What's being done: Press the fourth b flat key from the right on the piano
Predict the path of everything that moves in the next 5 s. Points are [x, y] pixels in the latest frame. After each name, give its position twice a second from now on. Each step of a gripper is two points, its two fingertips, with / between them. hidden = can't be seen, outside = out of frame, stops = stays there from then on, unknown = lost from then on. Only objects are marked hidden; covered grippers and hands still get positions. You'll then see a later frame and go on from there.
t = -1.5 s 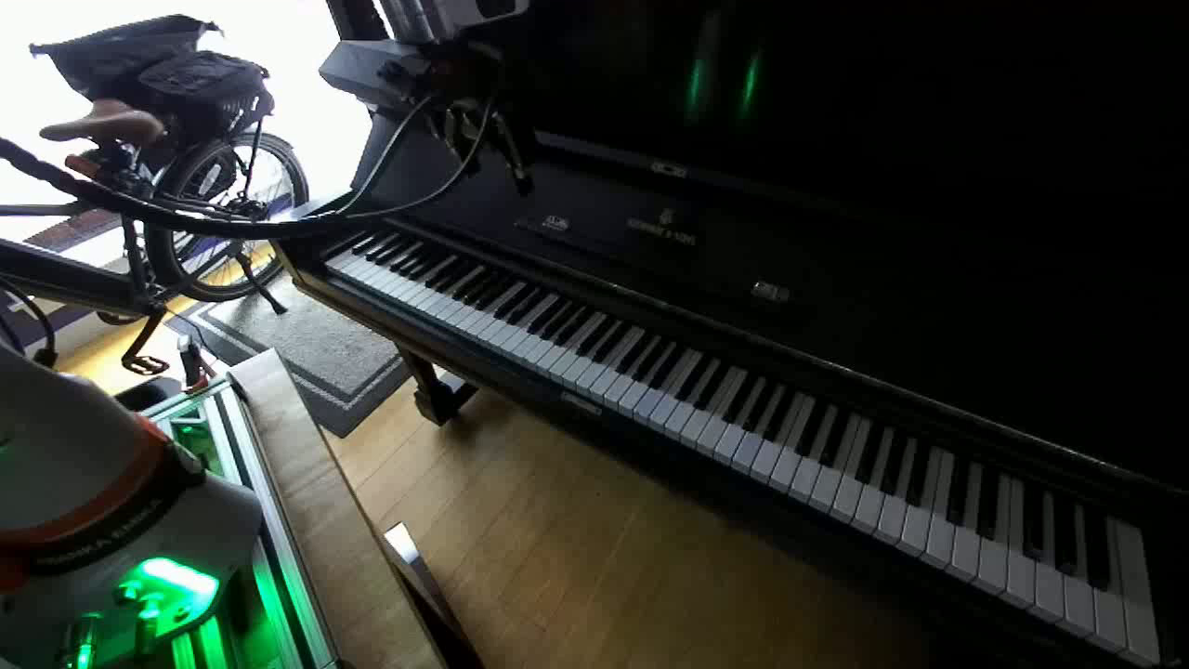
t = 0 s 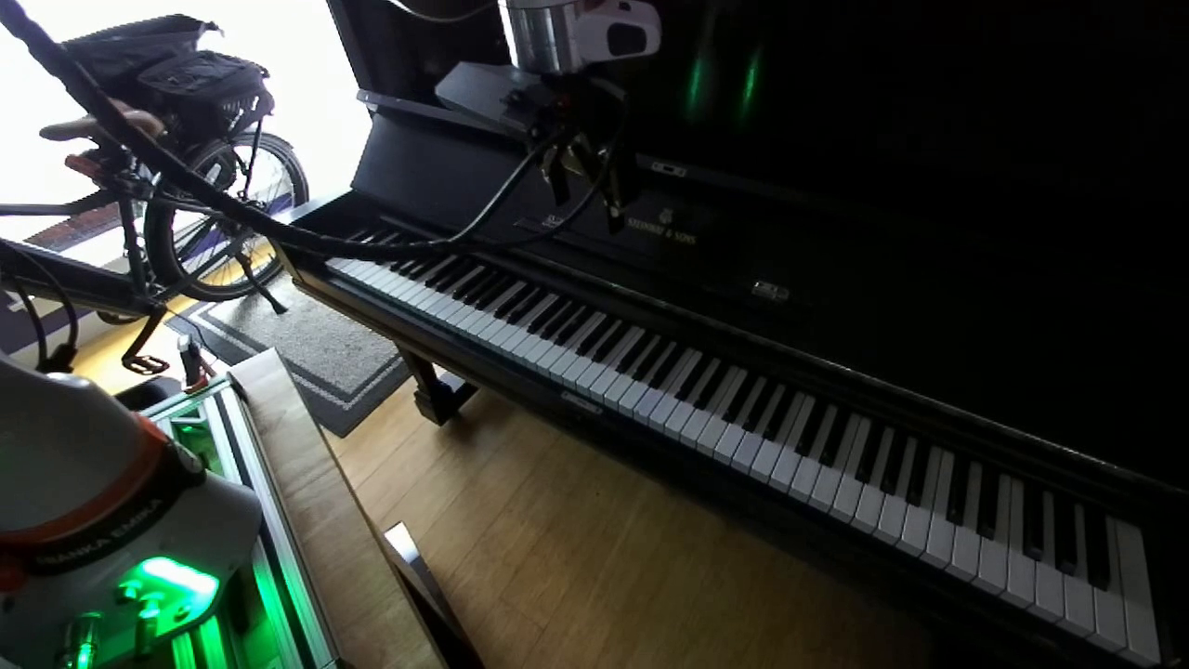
gripper: [615, 232]/[564, 206] [620, 271]/[564, 245] [613, 293]/[559, 264] [614, 291]/[560, 263] [622, 301]/[566, 276] [656, 330]/[597, 310] [658, 332]/[600, 313] [680, 332]/[621, 315] [679, 350]/[644, 339] [663, 358]/[662, 358] [666, 366]/[666, 366]

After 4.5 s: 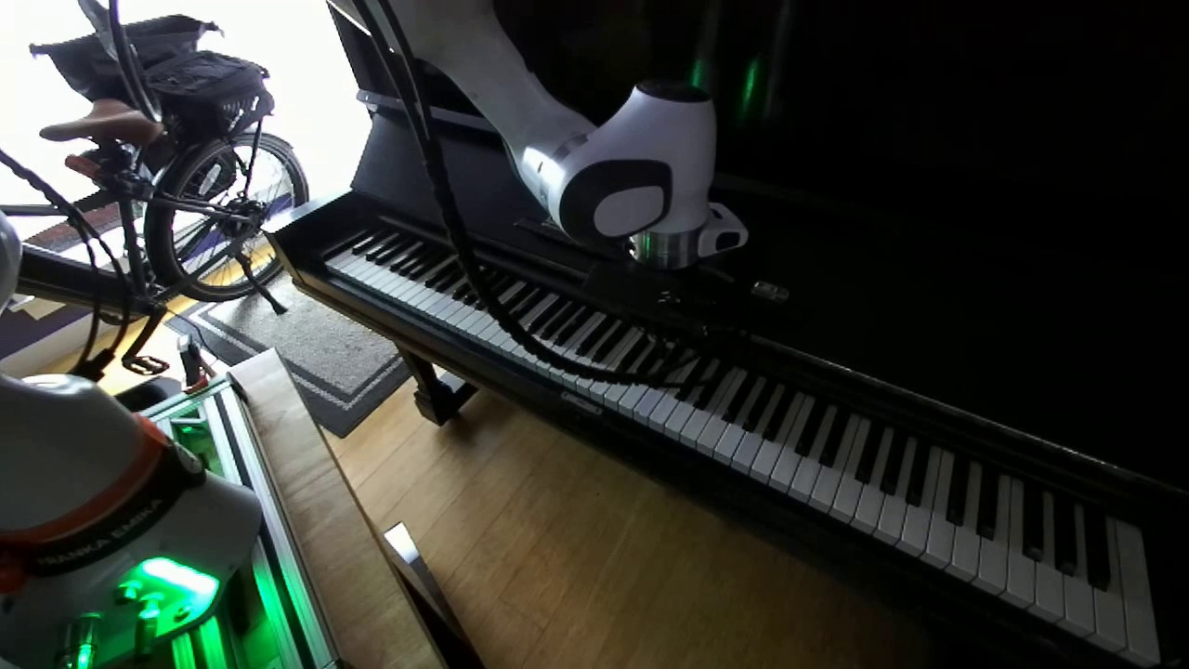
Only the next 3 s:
gripper: [663, 358]/[661, 357] [666, 366]/[666, 366] [668, 371]/[667, 371] [669, 367]/[668, 367] [674, 350]/[656, 343] [674, 331]/[624, 315] [667, 311]/[607, 292]

